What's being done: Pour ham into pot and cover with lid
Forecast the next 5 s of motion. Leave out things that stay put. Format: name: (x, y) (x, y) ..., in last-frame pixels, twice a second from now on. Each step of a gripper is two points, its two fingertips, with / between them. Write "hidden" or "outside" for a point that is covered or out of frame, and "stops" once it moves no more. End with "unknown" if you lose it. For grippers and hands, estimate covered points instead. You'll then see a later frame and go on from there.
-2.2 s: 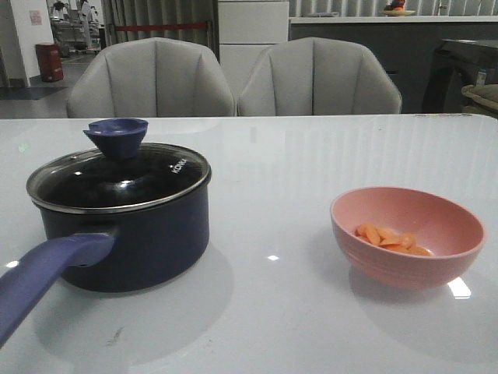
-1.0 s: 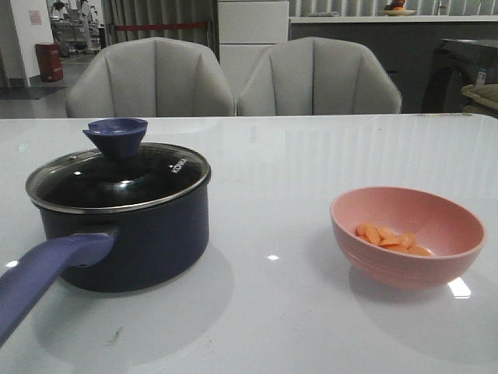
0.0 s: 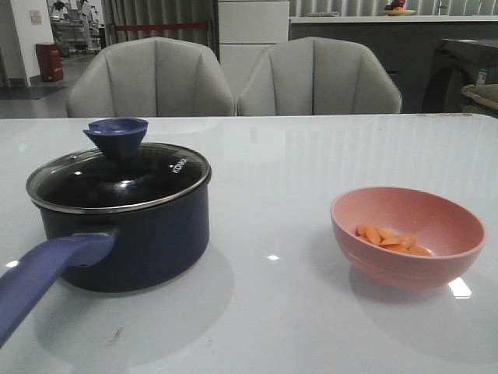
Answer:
glass pot lid with blue knob: (118, 172) (118, 172) (118, 172) (118, 172) (118, 172) (118, 172) (118, 172) (118, 172) (116, 165) (111, 153) (61, 118)
robot's left gripper: outside outside outside outside/(18, 28) (82, 71)/(152, 63) (102, 101)/(169, 96) (105, 132)/(171, 123) (110, 141)/(171, 134) (127, 138)/(168, 132) (119, 112)/(160, 106) outside/(6, 83)

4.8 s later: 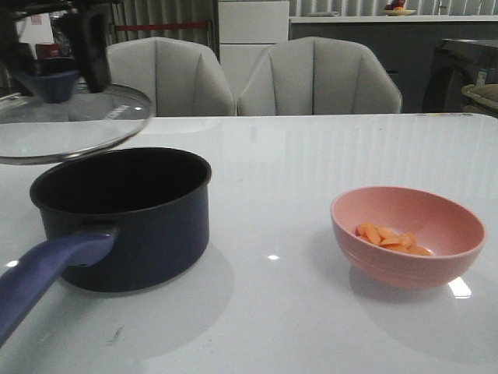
robot's left gripper: (52, 75)/(93, 70) outside outside outside outside outside stops
robot's right gripper: outside outside outside outside outside outside outside outside outside outside (464, 232)/outside

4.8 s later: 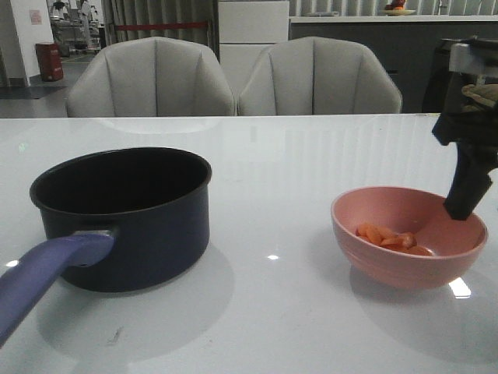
pink bowl: (408, 236) (404, 233) (342, 110) (221, 42) (155, 64) (105, 63) (103, 50) (191, 75) (292, 124) (394, 173) (412, 220)
orange ham slices: (392, 241) (389, 238) (328, 137) (215, 84) (160, 113) (121, 143) hidden hidden hidden hidden hidden
robot's right gripper: (481, 212)/outside (461, 245)/(481, 248) (413, 116)/(429, 116) (265, 31)/(282, 30) (173, 46)/(189, 38) (141, 13)/outside (128, 8)/outside (186, 45)/(204, 45) (328, 68)/(343, 68) (451, 163)/(468, 165) (459, 233)/(483, 235)

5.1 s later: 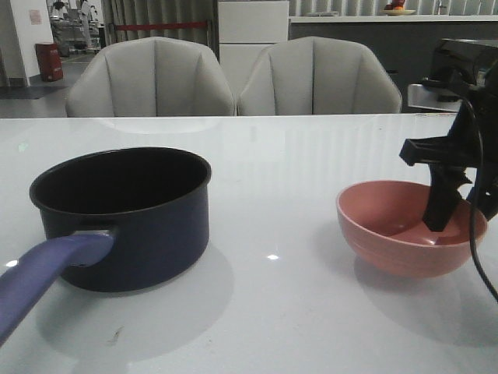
robot's right gripper: (451, 227)/(484, 230) (464, 148)/outside outside outside outside stops

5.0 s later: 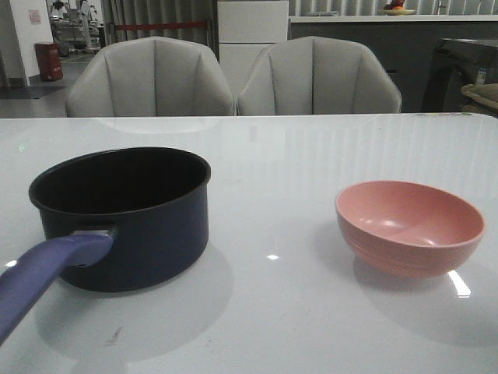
glass pot lid with blue knob: hidden hidden hidden (9, 118) (68, 142) (115, 158) (117, 161) (115, 167) (116, 172) stops
robot's left gripper: outside outside outside outside (68, 98)/(104, 94) (130, 115)/(164, 114) (119, 116)/(153, 117) (126, 131)/(160, 132) (122, 117)/(166, 118) (14, 10)/(58, 5) outside

